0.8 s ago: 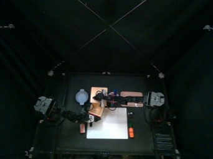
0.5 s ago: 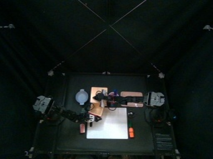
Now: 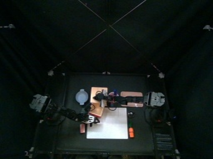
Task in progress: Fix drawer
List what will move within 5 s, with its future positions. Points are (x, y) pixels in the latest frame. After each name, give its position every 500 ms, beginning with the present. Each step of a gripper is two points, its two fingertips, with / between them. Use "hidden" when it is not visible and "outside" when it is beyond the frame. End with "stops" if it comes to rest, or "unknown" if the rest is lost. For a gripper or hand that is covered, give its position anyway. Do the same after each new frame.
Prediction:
robot's left gripper: (94, 122)/(99, 122) (92, 122)/(96, 124) (88, 112)/(89, 116) (86, 106)/(86, 107) (86, 106)/(86, 107) (89, 107)/(90, 107) (90, 110)/(90, 111) (90, 111)/(91, 111) (90, 111)/(91, 111) (89, 107)/(89, 107) (87, 101)/(87, 101)
robot's right gripper: (94, 99)/(94, 99) (94, 100)/(94, 100) (97, 103)/(97, 103) (107, 112)/(107, 112) (106, 114)/(106, 114) (105, 113)/(105, 113) (103, 111)/(103, 111) (103, 108)/(103, 108) (103, 109)/(103, 109) (103, 111)/(103, 111) (104, 110)/(104, 110)

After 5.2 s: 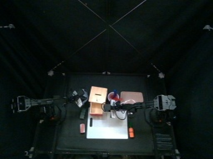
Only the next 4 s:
blue plastic utensil: (115, 94) (115, 94) (115, 93) (115, 93) (115, 94) (115, 98) stops
robot's left gripper: (87, 98)/(88, 99) (89, 98)/(89, 99) (90, 99)/(90, 100) (90, 100)/(90, 101) (89, 100)/(90, 100) (87, 98)/(87, 99) (84, 100)/(85, 101) (79, 103)/(83, 104) (81, 103)/(84, 105)
robot's right gripper: (104, 110)/(104, 110) (104, 104)/(104, 104) (105, 103)/(105, 103) (105, 102)/(105, 102) (105, 104)/(105, 104) (106, 108)/(106, 108) (107, 111)/(107, 111) (110, 112)/(110, 112) (112, 112)/(112, 112)

